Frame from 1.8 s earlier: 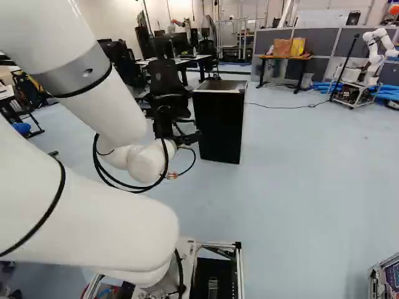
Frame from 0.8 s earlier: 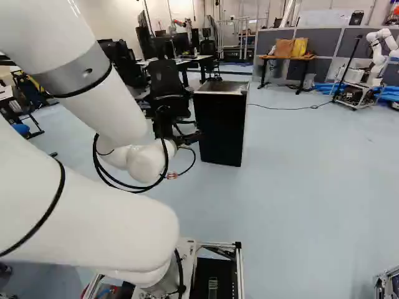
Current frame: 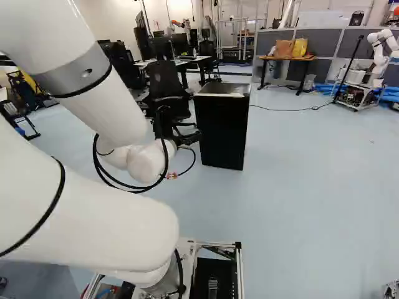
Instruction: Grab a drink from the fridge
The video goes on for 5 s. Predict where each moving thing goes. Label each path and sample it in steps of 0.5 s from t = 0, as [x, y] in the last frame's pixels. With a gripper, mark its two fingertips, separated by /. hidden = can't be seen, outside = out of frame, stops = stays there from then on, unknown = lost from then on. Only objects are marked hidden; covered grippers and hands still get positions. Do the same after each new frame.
black mini fridge door: [222, 133] [223, 135] [225, 137] [227, 139] [223, 141] [219, 142] [216, 144] [215, 146] [215, 148] [215, 151] [216, 153]

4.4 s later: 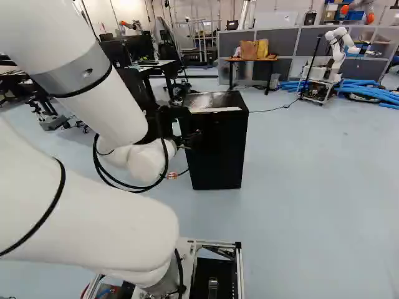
black mini fridge door: [215, 150] [216, 153] [217, 155] [218, 155] [221, 156] [225, 156] stops

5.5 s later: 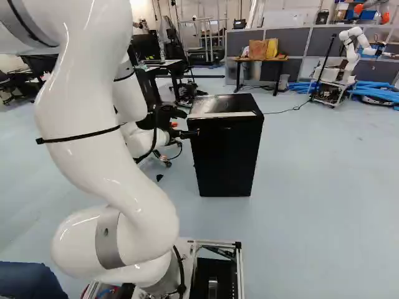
black gripper with orange fingertips: [199, 130]/[178, 123] [200, 131]/[180, 126] [201, 133]/[182, 126] [201, 132]/[184, 125] [202, 131]/[185, 123] [203, 131]/[187, 121] [204, 131]/[187, 121] [204, 132]/[188, 122] [205, 133]/[190, 123] [206, 136]/[191, 125] [207, 140]/[191, 128]

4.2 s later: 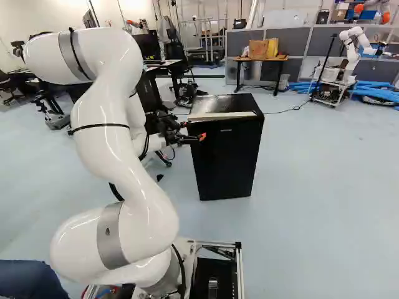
black mini fridge door: [226, 158] [226, 160] [226, 162] [226, 164] [227, 166] [229, 169] [232, 172] [235, 176] [241, 179] [246, 180] [250, 180]
black gripper with orange fingertips: [206, 134]/[190, 123] [207, 138]/[191, 126] [208, 141]/[191, 129] [209, 145]/[192, 132] [211, 149]/[195, 135] [214, 155]/[200, 140] [218, 164]/[208, 145] [223, 173]/[216, 152] [228, 184]/[228, 158] [232, 190]/[237, 162] [238, 193]/[248, 165]

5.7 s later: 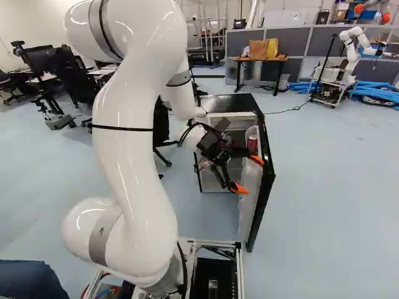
black mini fridge door: [257, 181] [265, 182] [270, 182] [275, 181] stops
black gripper with orange fingertips: [249, 192]/[264, 164] [261, 189]/[276, 161] [270, 183]/[282, 156] [278, 178]/[285, 151] [279, 171]/[278, 145] [273, 163]/[263, 139] [262, 157]/[245, 136] [251, 151]/[231, 134] [241, 145]/[218, 134] [234, 143]/[210, 135] [230, 144]/[205, 136]

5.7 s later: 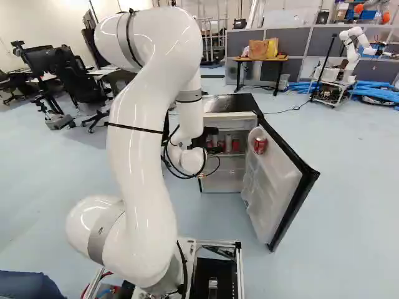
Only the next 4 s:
black gripper with orange fingertips: [223, 145]/[199, 138] [224, 146]/[201, 140] [226, 147]/[204, 141] [227, 148]/[206, 142] [229, 148]/[209, 142] [230, 148]/[212, 142] [231, 147]/[214, 142] [229, 147]/[216, 142] [228, 146]/[218, 143]

